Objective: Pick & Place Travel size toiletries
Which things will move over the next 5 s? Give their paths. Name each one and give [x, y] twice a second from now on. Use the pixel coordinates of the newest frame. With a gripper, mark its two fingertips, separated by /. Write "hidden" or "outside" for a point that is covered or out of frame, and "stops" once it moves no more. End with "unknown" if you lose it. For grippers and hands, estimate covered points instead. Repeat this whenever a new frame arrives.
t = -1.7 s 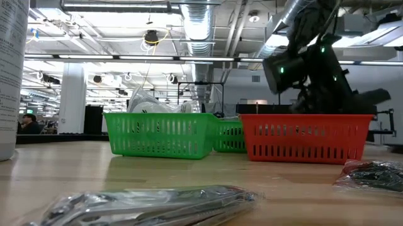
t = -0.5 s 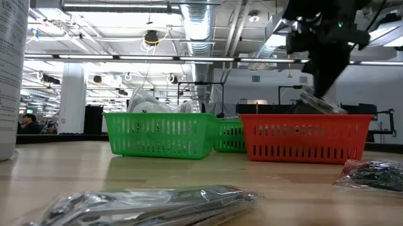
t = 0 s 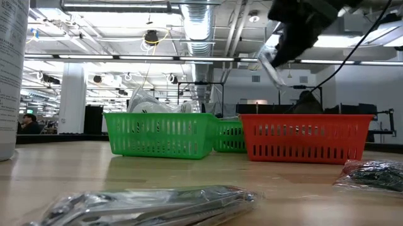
small flat clear packet: [272, 71] [254, 29] [242, 4] hidden hidden hidden hidden hidden hidden hidden [190, 78]
robot's left gripper: outside outside outside outside outside outside outside outside [244, 1]/outside [224, 35]/[226, 33] [196, 74]/[197, 74]
robot's right gripper: [272, 68]/[272, 68] [243, 27]/[243, 27] outside outside outside outside outside outside outside [255, 4]/[253, 10] [257, 12]/[254, 17]

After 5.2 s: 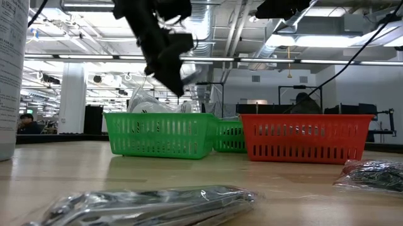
small flat clear packet: [190, 78] [182, 95] hidden hidden hidden hidden hidden hidden hidden hidden hidden
robot's left gripper: [182, 95]/[183, 95] [169, 116]/[170, 117] [171, 115]/[173, 116] [174, 114]/[177, 114] [176, 111]/[182, 111] [182, 108]/[188, 107] [188, 104]/[194, 102] [189, 103]/[195, 101] [190, 102]/[197, 100] stops
robot's right gripper: [256, 13]/[255, 17] [256, 12]/[255, 17] [256, 13]/[255, 17] [256, 12]/[255, 17] [256, 13]/[254, 18] [259, 67]/[263, 70] [264, 101]/[269, 103] [271, 121]/[277, 123] [274, 132]/[280, 134] [274, 134]/[279, 136] [276, 135]/[276, 135]

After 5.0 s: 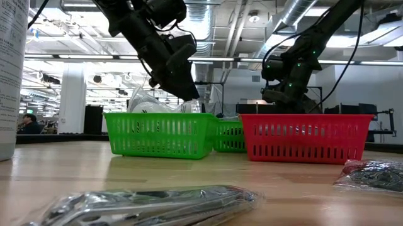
clear bag of cotton pads: hidden [264, 121] [254, 90] [244, 65] [242, 49] [253, 14] [253, 1] [256, 2] [254, 3] [248, 3] [216, 7]
robot's left gripper: [192, 101]/[198, 99] [192, 100]/[199, 98] [194, 99]/[200, 97] [200, 93]/[206, 90] [223, 68]/[228, 60] [235, 41]/[237, 29] [239, 12]/outside outside outside outside outside
robot's right gripper: [276, 135]/[276, 135] [268, 115]/[268, 115] [260, 80]/[260, 80] [251, 52]/[251, 52] [246, 38]/[246, 38] [257, 7]/[257, 7] outside outside outside outside [271, 5]/[269, 9]

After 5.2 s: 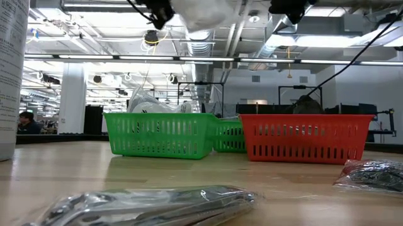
clear bag of cotton pads: [203, 8] [185, 45] [172, 74] [166, 93] [161, 112] stops
robot's left gripper: outside [169, 22]/[169, 22] [166, 62]/[166, 62] [157, 82]/[157, 82] [147, 102]/[147, 102] [163, 96]/[159, 93] [174, 67]/[172, 62] [185, 46]/[185, 38] [189, 40]/[190, 31] [188, 45]/[189, 36] [188, 48]/[189, 39]
robot's right gripper: [270, 7]/[268, 12] [270, 7]/[268, 12] [265, 17]/[264, 21] [264, 21]/[262, 26] [264, 22]/[263, 26] [265, 23]/[263, 27] [265, 25]/[263, 29] [271, 59]/[273, 61] [280, 86]/[283, 87] [282, 118]/[285, 118] [289, 137]/[292, 137]

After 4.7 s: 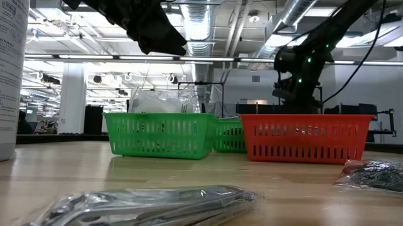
robot's left gripper: [186, 52]/[186, 44] [189, 48]/[189, 39] [189, 47]/[190, 38] stops
robot's right gripper: [286, 126]/[290, 127] [288, 137]/[291, 138] [288, 138]/[291, 138] [289, 146]/[292, 147] [291, 146]/[291, 146] [286, 126]/[286, 126] [282, 139]/[286, 139] [279, 138]/[286, 138] [280, 138]/[285, 138] [281, 145]/[287, 146] [283, 150]/[283, 150]

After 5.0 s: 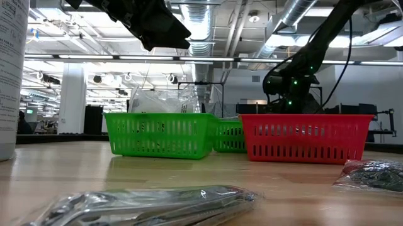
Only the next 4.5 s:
clear bag of cotton pads: hidden hidden [280, 109] [267, 80] [254, 50] [241, 21] [219, 16] [204, 11] [200, 14] [190, 29]
robot's left gripper: [190, 45]/[191, 36] [190, 45]/[191, 35] [191, 43]/[192, 34] [197, 29]/[199, 18] [203, 12]/outside [205, 1]/outside outside outside outside [201, 10]/[201, 10]
robot's right gripper: [283, 150]/[283, 150] [282, 133]/[282, 133] [275, 97]/[275, 97] [266, 62]/[266, 62] [254, 21]/[254, 21] outside outside outside outside [223, 17]/[221, 22]

